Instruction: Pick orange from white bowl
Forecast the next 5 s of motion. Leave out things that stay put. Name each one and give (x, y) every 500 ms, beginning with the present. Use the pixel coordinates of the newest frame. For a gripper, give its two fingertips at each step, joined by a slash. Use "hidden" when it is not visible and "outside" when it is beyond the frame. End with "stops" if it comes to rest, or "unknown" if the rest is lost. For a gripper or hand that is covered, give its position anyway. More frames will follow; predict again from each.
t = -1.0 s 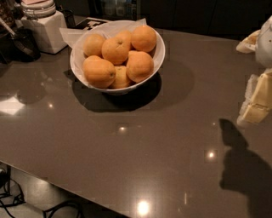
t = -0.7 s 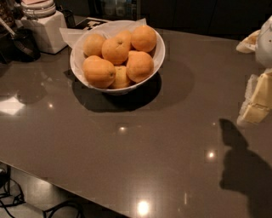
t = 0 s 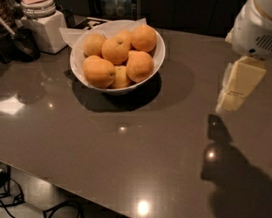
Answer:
robot gripper with cream fingers: (221, 112)/(227, 41) (201, 101)/(213, 37) (194, 96)/(207, 35) (175, 87)/(189, 31) (163, 83)/(176, 31) (151, 79)/(162, 31) (143, 77)/(151, 32) (139, 76)/(146, 33) (136, 75)/(144, 34) (135, 77)/(142, 38) (135, 79)/(142, 42)

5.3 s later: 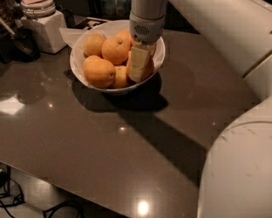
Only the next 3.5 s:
orange: (140, 66) (140, 66) (140, 66) (138, 65) (137, 61) (139, 58) (142, 57) (147, 63)
robot gripper with cream fingers: (135, 81)/(141, 44) (135, 81)/(141, 49) (135, 81)/(142, 52) (134, 80)/(141, 51) (134, 76)/(141, 48) (137, 74)/(144, 45) (139, 74)/(147, 45) (143, 84)/(153, 50)

